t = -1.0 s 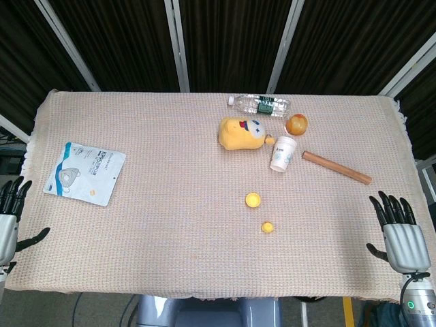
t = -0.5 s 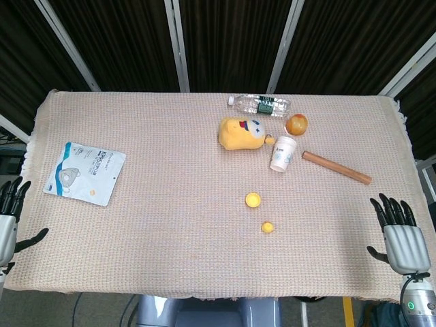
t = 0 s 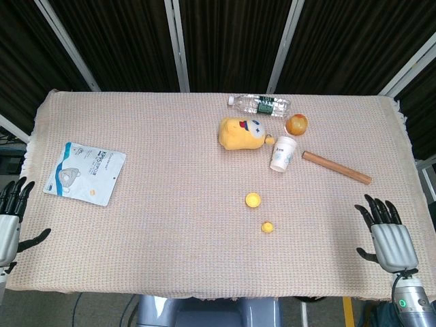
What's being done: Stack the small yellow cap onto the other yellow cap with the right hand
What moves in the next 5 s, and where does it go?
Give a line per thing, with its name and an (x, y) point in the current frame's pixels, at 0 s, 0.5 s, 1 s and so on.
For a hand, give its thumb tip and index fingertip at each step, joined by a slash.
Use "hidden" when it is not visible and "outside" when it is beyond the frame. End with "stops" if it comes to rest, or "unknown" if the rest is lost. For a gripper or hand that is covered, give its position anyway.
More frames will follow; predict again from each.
small yellow cap: (267, 228) (267, 228) (267, 228) (267, 228) (267, 228) (267, 228) (267, 228) (267, 227) (267, 224) (261, 212) (258, 203)
left robot hand: (50, 230)/(34, 182) (51, 228)/(33, 181) (52, 228)/(35, 180) (52, 228)/(35, 180) (51, 228)/(35, 180) (51, 228)/(33, 180) (51, 227)/(33, 179) (51, 227)/(34, 180) (52, 228)/(35, 180) (58, 229)/(42, 181) (66, 230)/(51, 183)
right robot hand: (357, 249)/(355, 206) (314, 238)/(310, 211) (293, 234)/(291, 213) (283, 238)/(280, 219) (282, 231)/(279, 220) (277, 237)/(271, 220) (268, 236)/(263, 219) (269, 233)/(265, 222) (269, 230)/(265, 219) (263, 218)/(259, 206) (260, 209)/(256, 198)

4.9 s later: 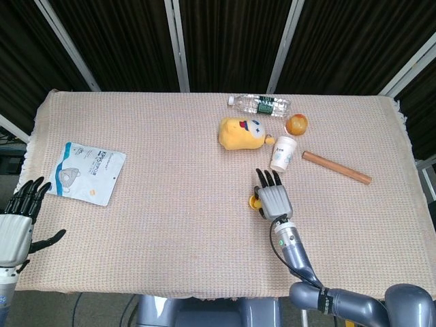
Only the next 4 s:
small yellow cap: (259, 204) (257, 201) (253, 202) (249, 202) (251, 200) stops
right robot hand: (260, 209)/(257, 198) (259, 206)/(255, 196) (255, 208)/(251, 197) (250, 208)/(245, 196) (253, 205)/(248, 194) (252, 207)/(247, 195) (253, 209)/(245, 190) (271, 213)/(258, 180) (323, 228)/(306, 187)

